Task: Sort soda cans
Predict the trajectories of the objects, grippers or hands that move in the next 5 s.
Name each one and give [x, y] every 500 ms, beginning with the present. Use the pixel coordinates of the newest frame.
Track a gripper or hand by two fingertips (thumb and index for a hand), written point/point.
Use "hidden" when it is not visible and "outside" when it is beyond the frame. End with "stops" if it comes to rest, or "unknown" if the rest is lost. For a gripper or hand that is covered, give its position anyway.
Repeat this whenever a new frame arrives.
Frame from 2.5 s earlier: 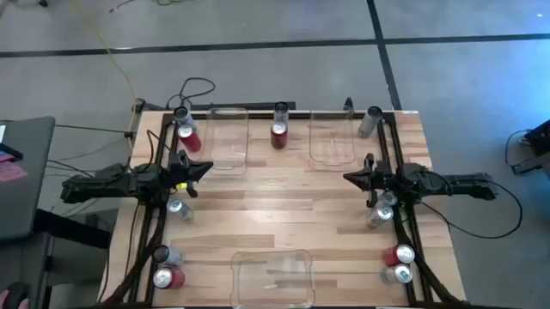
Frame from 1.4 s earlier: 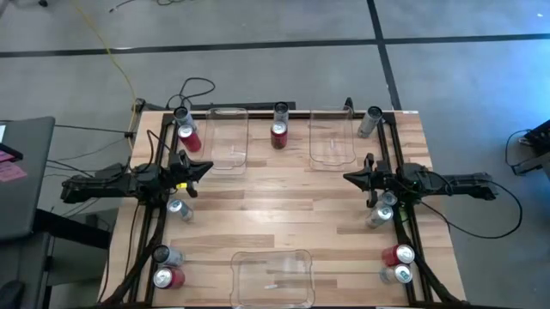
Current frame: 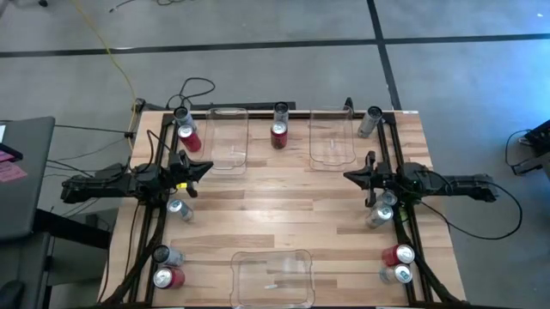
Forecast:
hand on the left: outside outside outside outside outside outside outside [250, 303]/[235, 292] [258, 292]/[243, 280] [263, 290]/[248, 278] [265, 288]/[251, 276]
robot's left gripper: [214, 165]/[214, 165] [211, 160]/[211, 160] [206, 150]/[206, 150] [215, 140]/[216, 140] [230, 133]/[236, 143] [238, 123]/[246, 141] [261, 109]/[268, 128] [272, 99]/[280, 117] [277, 96]/[285, 112] [279, 98]/[286, 115] [280, 101]/[286, 117]
robot's right gripper: [344, 175]/[344, 174] [356, 157]/[356, 155] [348, 151]/[349, 150] [355, 135]/[356, 133] [336, 168]/[336, 161] [332, 172]/[334, 164] [333, 158]/[338, 150] [336, 143]/[343, 136] stops

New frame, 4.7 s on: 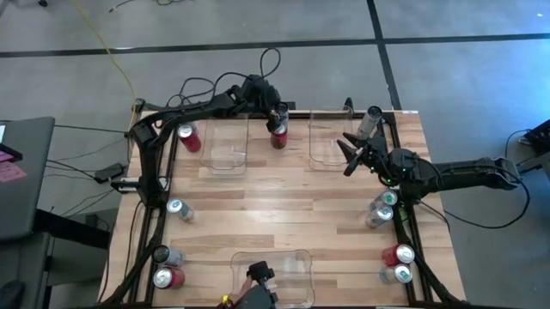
slim silver can with black top: [281, 117] [281, 117] [281, 117] [278, 114] [258, 98] [233, 99] [223, 117] [219, 124] stops
hand on the left: [265, 288]/[250, 276] [265, 288]/[251, 276] [264, 288]/[252, 276] [259, 289]/[246, 279] [223, 304]/[209, 296] outside outside outside outside outside outside
robot's left gripper: [280, 100]/[287, 117] [279, 104]/[285, 119] [280, 104]/[285, 115] [276, 101]/[282, 112] [254, 84]/[261, 96] [227, 88]/[236, 98] [214, 104]/[225, 112] [210, 110]/[221, 117] [209, 107]/[221, 115] [207, 101]/[222, 111] [185, 101]/[202, 110]

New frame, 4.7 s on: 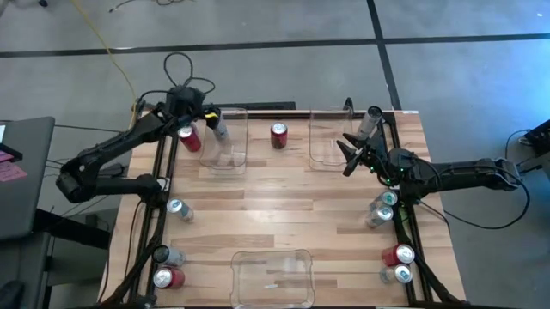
robot's left gripper: [200, 96]/[216, 106] [182, 104]/[199, 111] [179, 105]/[197, 107] [178, 110]/[196, 109] [188, 93]/[206, 99] [168, 101]/[189, 103] [172, 107]/[191, 109] [174, 110]/[192, 114] [173, 109]/[192, 111] stops
robot's right gripper: [337, 141]/[343, 134] [337, 141]/[343, 134] [335, 143]/[343, 135] [337, 141]/[346, 132] [337, 139]/[347, 131] [337, 141]/[346, 133] [335, 146]/[344, 137] [336, 148]/[344, 139] [336, 149]/[345, 140] stops

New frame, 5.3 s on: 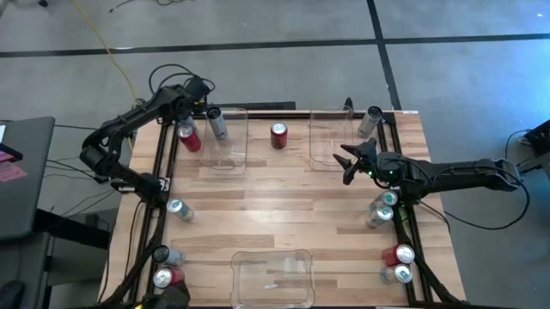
slim silver can with black top: [186, 122] [186, 122] [186, 122] [186, 121] [186, 112] [196, 102] [211, 98] [231, 106] [236, 117] [234, 123] [234, 123]
robot's left gripper: [172, 113]/[191, 108] [172, 115]/[190, 110] [173, 116]/[190, 110] [177, 116]/[190, 112] [173, 103]/[187, 101] [176, 91]/[191, 94] [198, 84]/[212, 91] [227, 95]/[238, 106] [230, 105]/[241, 114] [228, 110]/[240, 118] [228, 111]/[240, 118]

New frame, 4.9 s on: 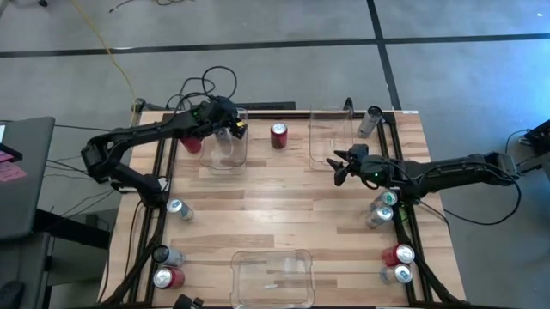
robot's left gripper: [227, 111]/[239, 118] [230, 112]/[242, 119] [229, 103]/[244, 113] [223, 105]/[237, 120] [234, 124]/[245, 141] [239, 140]/[248, 156] [240, 141]/[248, 158] stops
robot's right gripper: [326, 159]/[334, 152] [326, 160]/[334, 152] [326, 159]/[334, 152] [327, 158]/[335, 151] [331, 140]/[340, 134] [359, 116]/[372, 113] [363, 117]/[377, 114] [356, 107]/[372, 105] [352, 107]/[368, 103] [366, 114]/[383, 108] [362, 115]/[380, 110]

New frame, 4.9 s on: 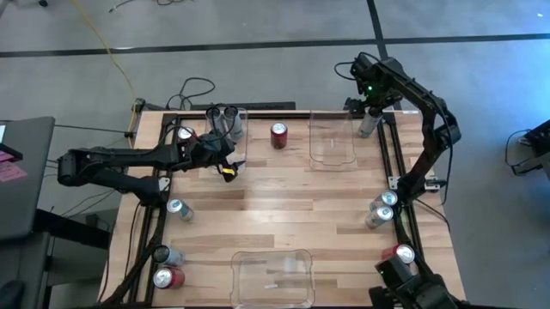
robot's right gripper: [362, 115]/[380, 110] [362, 114]/[380, 109] [363, 111]/[381, 107] [364, 110]/[383, 107] [362, 114]/[381, 110] [358, 99]/[375, 90] [359, 113]/[375, 104] [362, 105]/[380, 99] [375, 95]/[386, 94] [358, 91]/[360, 91] [354, 108]/[354, 108]

